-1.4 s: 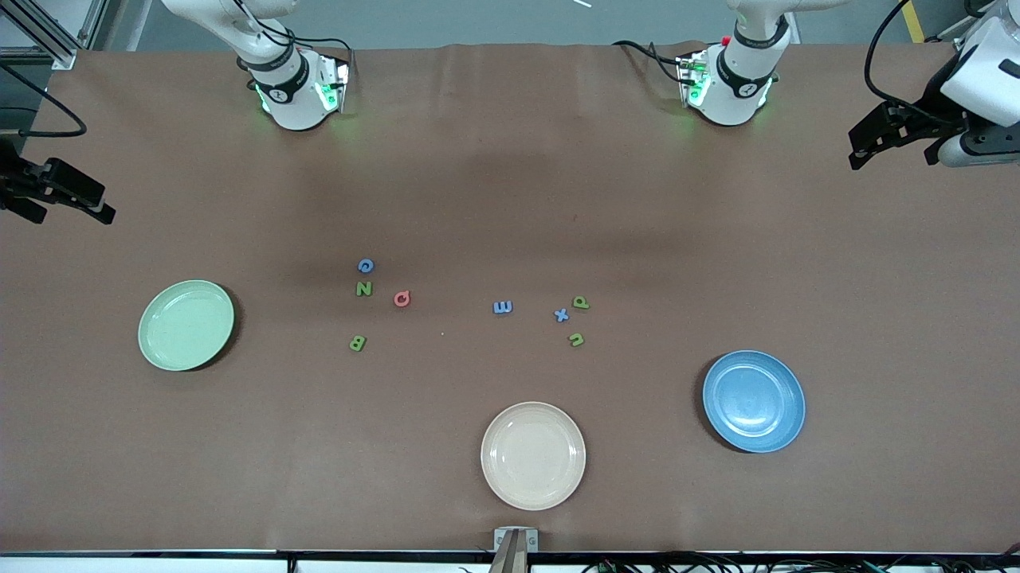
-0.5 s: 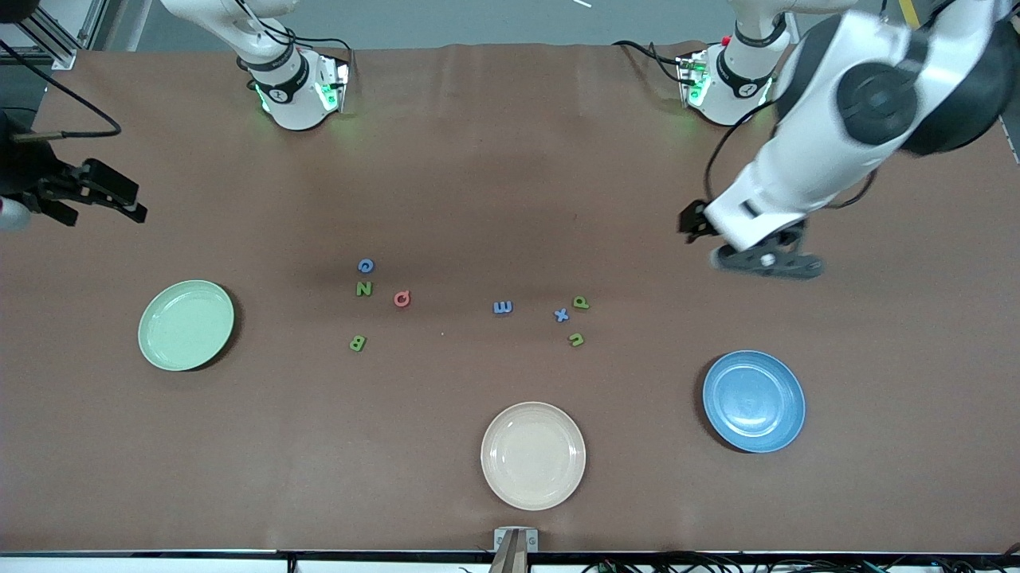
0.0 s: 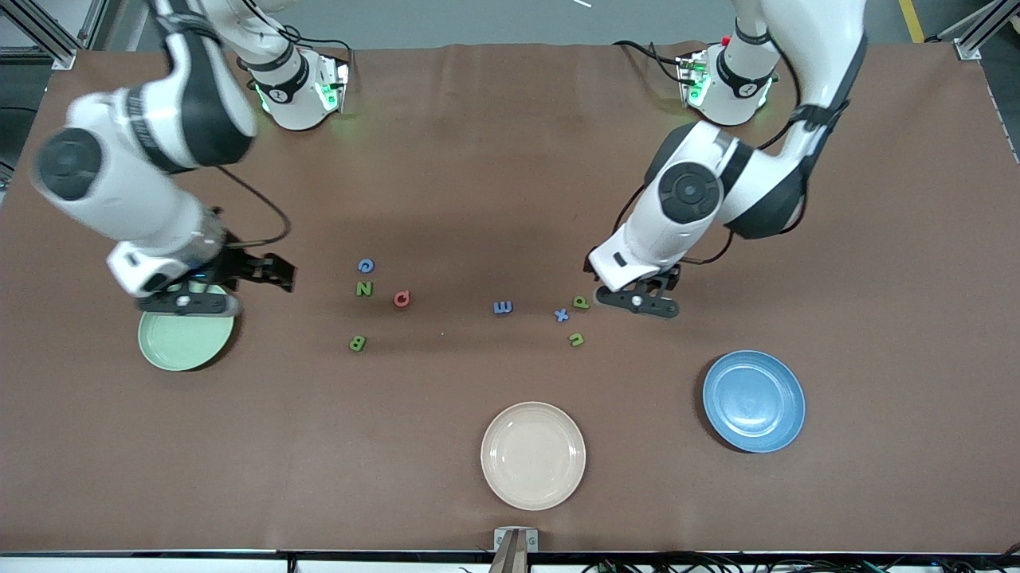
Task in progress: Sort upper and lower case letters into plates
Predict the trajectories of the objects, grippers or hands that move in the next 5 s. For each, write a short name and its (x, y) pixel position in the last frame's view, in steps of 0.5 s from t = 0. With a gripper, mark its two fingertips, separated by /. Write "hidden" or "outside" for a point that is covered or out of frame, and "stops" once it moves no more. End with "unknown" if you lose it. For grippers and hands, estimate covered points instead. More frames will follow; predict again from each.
robot's left gripper: (599, 277)/(647, 287) (565, 287)/(603, 299) (564, 294)/(595, 304) (568, 297)/(594, 305) (567, 299)/(593, 307) (571, 301)/(590, 307) (598, 330)/(614, 334) (709, 371)/(727, 373) (731, 374)/(749, 375) (703, 370)/(746, 372) (614, 348)/(656, 337)
robot's right gripper: (236, 286)/(287, 286) (305, 317)/(348, 328) (329, 347)/(365, 364) (348, 336)/(380, 348) (341, 329)/(371, 336) (346, 333)/(373, 340) (348, 338)/(374, 344) (349, 338)/(373, 344) (349, 340)/(365, 344) (350, 346)/(361, 348) (285, 340)/(297, 342)

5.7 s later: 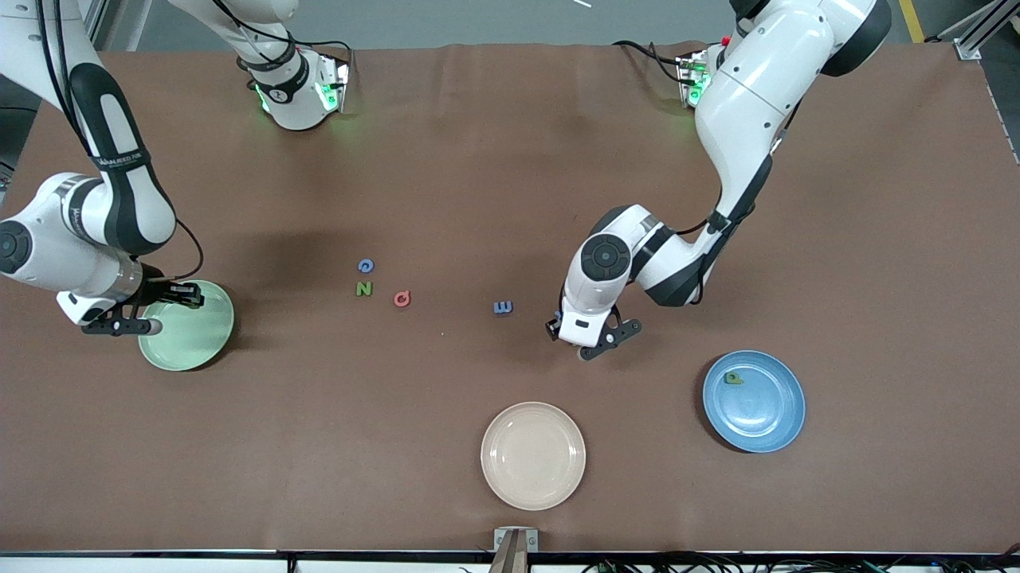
robot's left gripper: (562, 334)/(588, 319) (565, 341)/(586, 328) (575, 343)/(585, 338) (647, 373)/(658, 367) (729, 376)/(742, 373) (738, 373)/(755, 369) (660, 363)/(701, 351) (571, 323)/(612, 311) (547, 313)/(579, 305) (553, 312)/(572, 307) (565, 322)/(576, 318)
robot's right gripper: (190, 302)/(202, 301) (192, 303)/(204, 303) (194, 308)/(206, 307) (182, 308)/(221, 304) (276, 294)/(319, 295) (328, 299)/(370, 301) (341, 294)/(380, 294) (346, 291)/(386, 287) (346, 292)/(385, 288) (353, 293)/(376, 290) (358, 293)/(371, 292)

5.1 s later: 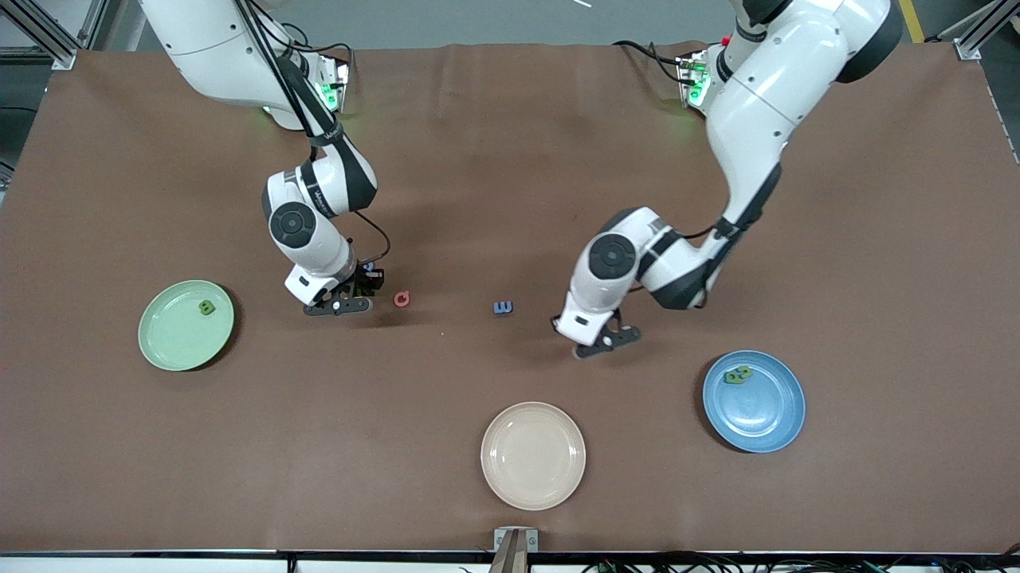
robot's left gripper: (574, 330)/(585, 326) (678, 372)/(691, 370) (748, 377)/(761, 376) (720, 374)/(759, 369) (601, 333)/(642, 326) (520, 296)/(557, 295) (493, 299)/(525, 297) (489, 308)/(519, 306) (493, 308)/(511, 307) (524, 326)/(542, 323) (629, 371)/(650, 366)
robot's right gripper: (357, 293)/(371, 291) (277, 284)/(292, 282) (199, 293)/(214, 290) (193, 314)/(207, 312) (198, 327)/(212, 325) (202, 328)/(217, 326) (190, 311)/(229, 307) (266, 275)/(308, 283) (325, 267)/(361, 281) (337, 260)/(370, 275) (348, 261)/(376, 273)

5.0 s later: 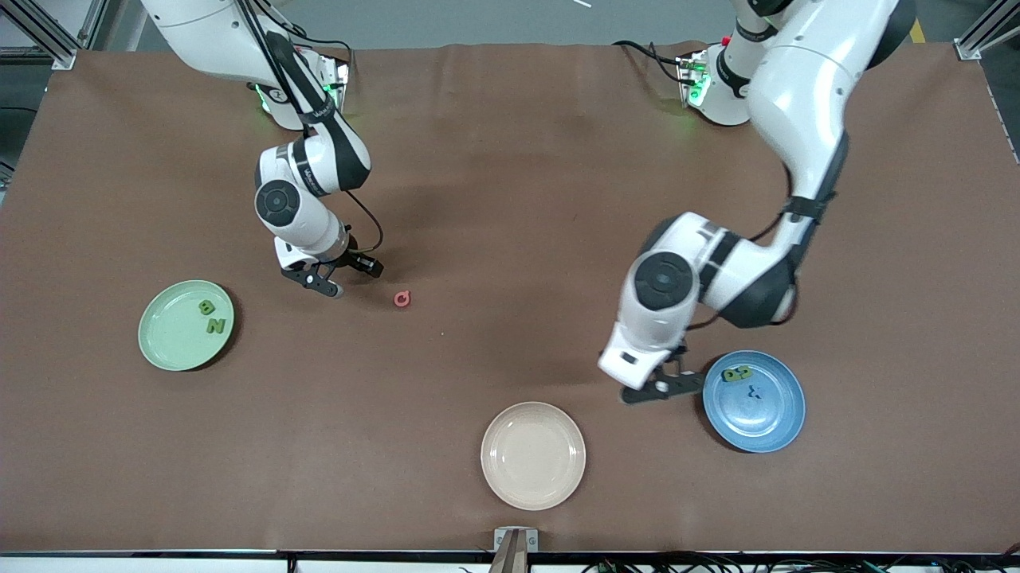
robot's left gripper: (631, 371)/(652, 367) (727, 384)/(749, 381) (747, 390)/(776, 386) (794, 386)/(849, 380) (838, 349)/(900, 340) (873, 268)/(943, 257) (872, 232)/(942, 220) (888, 198)/(962, 189) (873, 182)/(944, 175) (861, 172)/(931, 167) (858, 174)/(928, 170)
robot's right gripper: (348, 261)/(376, 273) (360, 266)/(380, 274) (363, 268)/(375, 273) (347, 264)/(360, 269) (203, 278)/(218, 280) (181, 292)/(195, 291) (175, 297)/(188, 296) (141, 308)/(178, 305) (245, 278)/(290, 287) (358, 304)/(398, 317) (374, 304)/(411, 317)

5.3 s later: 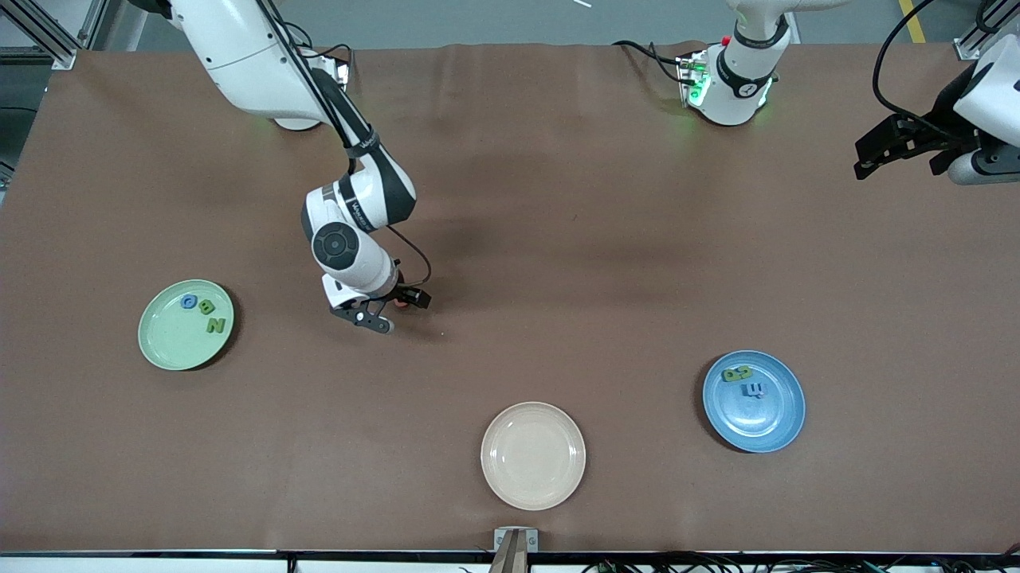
red letter Q: (402, 298) (402, 298) (402, 298) (402, 298) (402, 298) hidden hidden hidden (185, 328) stops
robot's right gripper: (384, 290)/(420, 303) (391, 290)/(422, 301) (393, 292)/(419, 302) (395, 294)/(415, 301) (397, 297)/(411, 302) (376, 293)/(391, 299) (247, 297)/(264, 299) (178, 312)/(194, 312) (176, 325)/(192, 325) (172, 334)/(189, 333) (149, 316)/(192, 316)

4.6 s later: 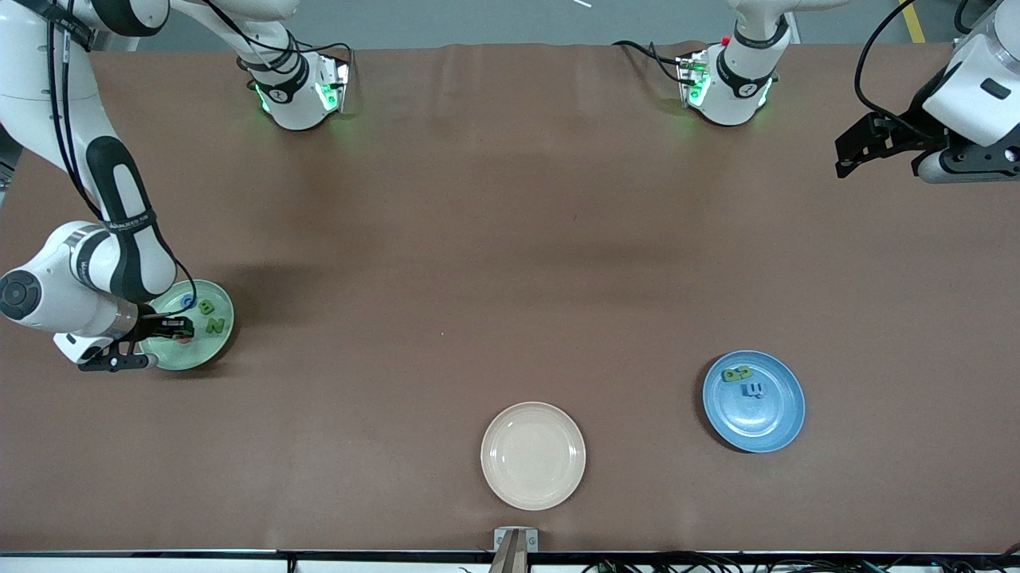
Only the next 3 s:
robot's right gripper: (172, 334)/(191, 333) (146, 307)/(190, 308) (86, 232)/(144, 231) (55, 213)/(118, 212) (38, 193)/(103, 191) (28, 192)/(93, 191) (18, 190)/(86, 190)

